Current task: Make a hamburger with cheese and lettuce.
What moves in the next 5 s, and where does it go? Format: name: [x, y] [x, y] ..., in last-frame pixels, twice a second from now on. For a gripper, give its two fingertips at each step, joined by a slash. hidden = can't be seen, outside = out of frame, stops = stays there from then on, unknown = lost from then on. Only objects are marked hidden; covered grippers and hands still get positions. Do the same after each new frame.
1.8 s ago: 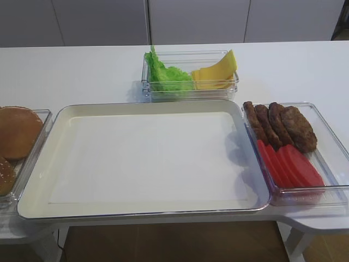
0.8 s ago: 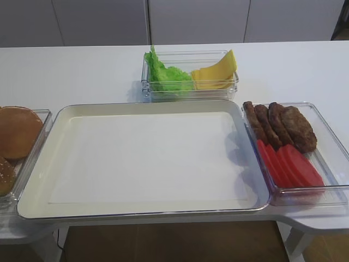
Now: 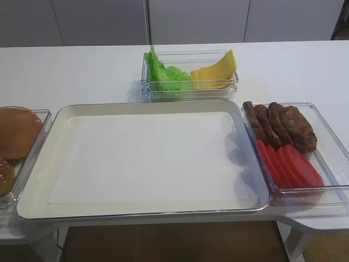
bottom bun half: hidden hidden hidden hidden hidden hidden hidden [8, 101] [26, 76] [57, 80] [87, 106]
robot's left gripper: outside outside outside outside outside outside outside outside outside [12, 67]/[18, 71] [60, 86]/[68, 90]

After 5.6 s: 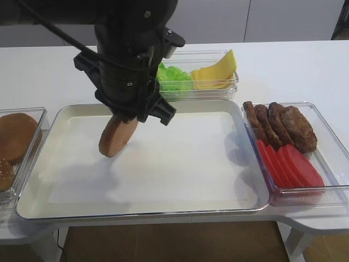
bottom bun half: [118, 134] [116, 131] [116, 135] [115, 138] [115, 141] [117, 143] [124, 145] [128, 146] [132, 151] stops
robot's left gripper: [100, 105]/[108, 108] [100, 103]/[107, 106] [101, 105]/[109, 109] [107, 112]/[114, 115] [108, 115]/[119, 120] [111, 122]/[124, 128] [123, 126]/[136, 131] [128, 126]/[141, 130] [129, 127]/[146, 132] [136, 130]/[153, 135] [107, 103]/[131, 110]

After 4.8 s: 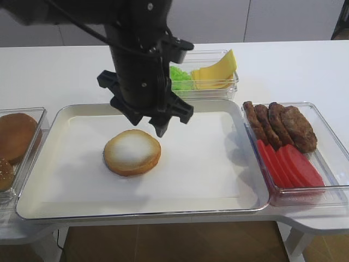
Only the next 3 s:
robot's left gripper: [126, 120]/[149, 128] [55, 88]/[79, 91] outside outside outside stops

